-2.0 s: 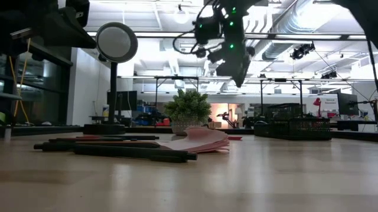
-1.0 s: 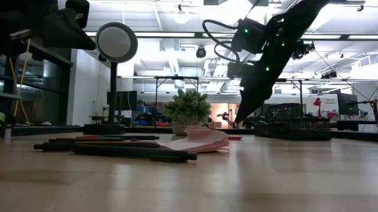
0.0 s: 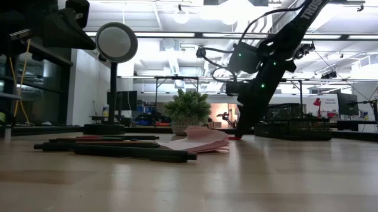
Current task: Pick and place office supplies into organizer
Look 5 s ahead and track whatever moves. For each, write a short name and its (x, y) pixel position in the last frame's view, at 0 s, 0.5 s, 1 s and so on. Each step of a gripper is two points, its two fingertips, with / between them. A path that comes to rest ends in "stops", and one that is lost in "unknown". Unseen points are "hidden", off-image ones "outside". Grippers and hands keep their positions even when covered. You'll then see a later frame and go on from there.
small red eraser: (234, 138) (234, 138) (233, 137) (233, 132) (239, 116) (249, 107) (264, 107) (269, 107) hidden hidden hidden
robot's right gripper: (236, 137)/(238, 136) (235, 140)/(237, 140) (235, 140)/(236, 140) (233, 134)/(234, 134) (233, 115)/(234, 115) (260, 105)/(262, 104) (268, 106)/(271, 104) (270, 106)/(273, 105) (270, 106)/(274, 104) (247, 105)/(250, 104) (215, 86)/(219, 88)

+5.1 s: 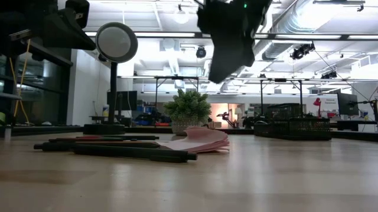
pink sticky note pad: (197, 141) (197, 141) (197, 141) (197, 141) (195, 144) (226, 126) (265, 102) (286, 91) (291, 94) (293, 98) (295, 110)
robot's right gripper: (211, 80)/(215, 84) (207, 102)/(219, 109) (193, 109)/(215, 123) (194, 125)/(217, 137) (207, 139)/(214, 142) (234, 135)/(234, 135) (278, 91)/(278, 91) (300, 78)/(300, 78) (300, 82)/(300, 82) (300, 86)/(300, 86) (302, 95)/(302, 95)

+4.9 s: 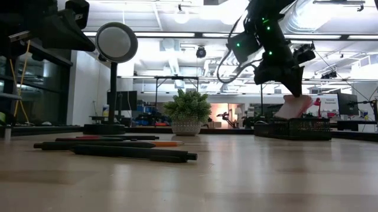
pink sticky note pad: (294, 108) (298, 117) (302, 126) (305, 131) stops
black click pen: (133, 153) (133, 153) (133, 153) (133, 153) (133, 153) (133, 153) (133, 153) (133, 153) (130, 153) (114, 152) (97, 152)
robot's right gripper: (301, 94)/(301, 94) (302, 97)/(302, 97) (300, 99)/(304, 95) (282, 89)/(288, 86) (229, 62)/(235, 65) (242, 29)/(244, 42) (216, 81)/(218, 90) (182, 139)/(187, 138) (190, 155)/(195, 153) (174, 177)/(179, 176) (170, 186)/(170, 186)

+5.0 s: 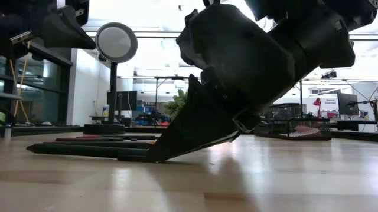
black click pen: (97, 152) (200, 124) (201, 138) (202, 138) (202, 138) (203, 138) (203, 138) (201, 138) (196, 137) (192, 91) (189, 45)
robot's right gripper: (170, 186)/(170, 186) (198, 124)/(198, 124) (216, 74)/(216, 74) (196, 103)/(206, 106) (195, 137)/(210, 138) (202, 145)/(218, 144) (203, 143)/(218, 142) (207, 142)/(220, 140) (212, 145)/(214, 144) (213, 120)/(215, 119) (208, 51)/(209, 51)

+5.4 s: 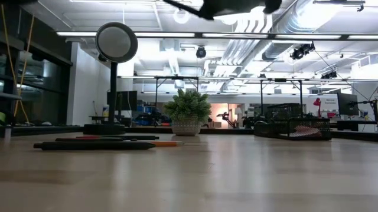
robot's right gripper: (202, 15)/(204, 15) outside outside outside outside outside outside outside outside outside (217, 45)/(232, 39)

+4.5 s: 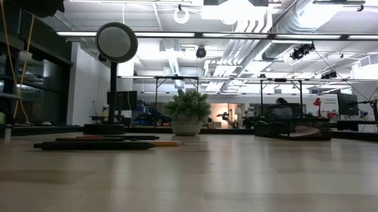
black click pen: hidden hidden (218, 1) (238, 19) (231, 25) (224, 31) (218, 37) stops
robot's left gripper: outside outside outside (242, 18)/(242, 17) (248, 27)/(248, 26) (227, 35)/(227, 35) (218, 32)/(217, 31) (217, 34)/(216, 34) (217, 35)/(216, 34) (217, 34)/(216, 34) (219, 31)/(218, 31)
robot's right gripper: outside (217, 45)/(232, 39) (258, 91)/(262, 80) (276, 86)/(276, 74) (281, 90)/(280, 80) (239, 70)/(250, 58) (236, 43)/(245, 35) (248, 21)/(255, 19) (216, 7)/(223, 10) (211, 18)/(217, 21) (209, 19)/(212, 25)

